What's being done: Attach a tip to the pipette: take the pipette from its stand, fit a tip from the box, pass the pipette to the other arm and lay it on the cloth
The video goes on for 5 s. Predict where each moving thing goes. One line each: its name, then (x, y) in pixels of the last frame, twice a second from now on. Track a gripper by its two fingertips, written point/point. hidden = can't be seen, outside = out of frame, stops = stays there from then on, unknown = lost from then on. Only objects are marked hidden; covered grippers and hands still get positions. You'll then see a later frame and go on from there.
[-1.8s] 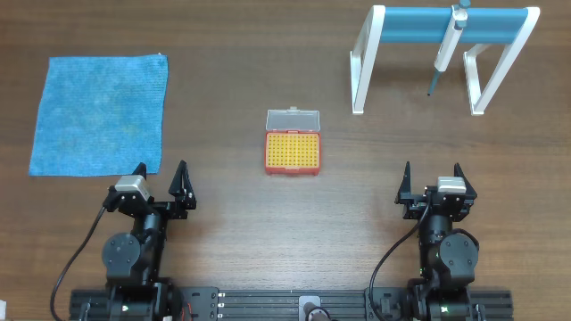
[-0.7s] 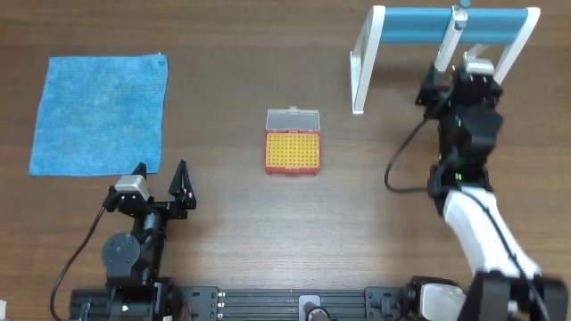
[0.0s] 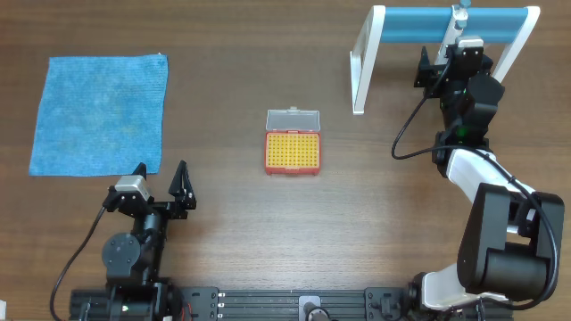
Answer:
white and blue pipette: (450, 43) (456, 41) (456, 37) (327, 104) (291, 122) (287, 123) stops
robot's right gripper: (427, 45)/(470, 43) (448, 45)/(453, 45) (448, 28)/(453, 27) (285, 112)/(288, 107) (277, 124)/(280, 120) (277, 124)/(280, 121) (276, 125)/(280, 121) (274, 127)/(278, 123) stops

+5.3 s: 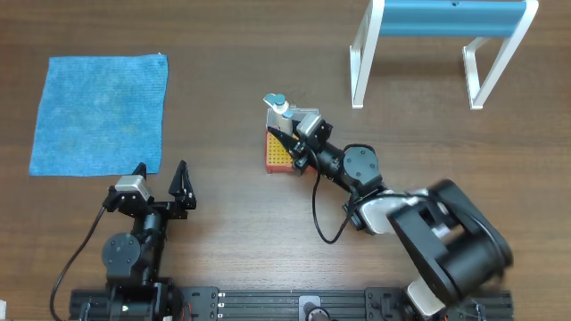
white and blue pipette: (283, 122) (272, 117) (277, 112) (263, 131) (256, 136) (190, 111) (109, 80) (84, 78) (95, 96) (100, 104) (100, 107)
yellow pipette tip: hidden (291, 177) (280, 189) (275, 210) (270, 217) (211, 189) (139, 154) hidden hidden hidden (103, 163)
robot's left gripper: (145, 164)/(182, 162) (145, 164)/(182, 162) (195, 169)/(209, 172) (215, 109)/(219, 116) (277, 117)/(273, 132) (243, 86)/(242, 86) (143, 80)/(148, 75) (72, 81)/(80, 79) (92, 76)/(100, 76) (95, 85)/(113, 85) (34, 14)/(86, 14)
robot's right gripper: (272, 123)/(276, 119) (261, 129)/(265, 124) (261, 128)/(265, 125) (248, 152)/(251, 149) (243, 155)/(246, 151) (303, 156)/(317, 137) (392, 191)/(420, 202) (411, 186)/(437, 210) (412, 185)/(435, 212) (411, 185)/(433, 212) (418, 165)/(443, 187)

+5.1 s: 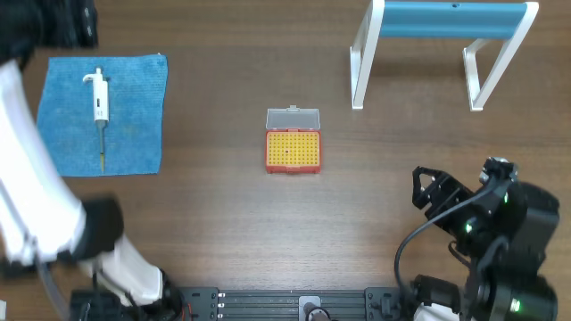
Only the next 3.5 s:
robot's left gripper: (31, 18)/(91, 20) (97, 110)/(146, 110) (141, 153)/(180, 151) (147, 164)/(194, 168) stops
robot's right gripper: (419, 171)/(446, 190) (424, 209)/(474, 217) (419, 221)/(467, 231) (419, 221)/(467, 231) (419, 221)/(467, 231) (422, 216)/(471, 226) (393, 166)/(442, 158) (396, 167)/(444, 161)

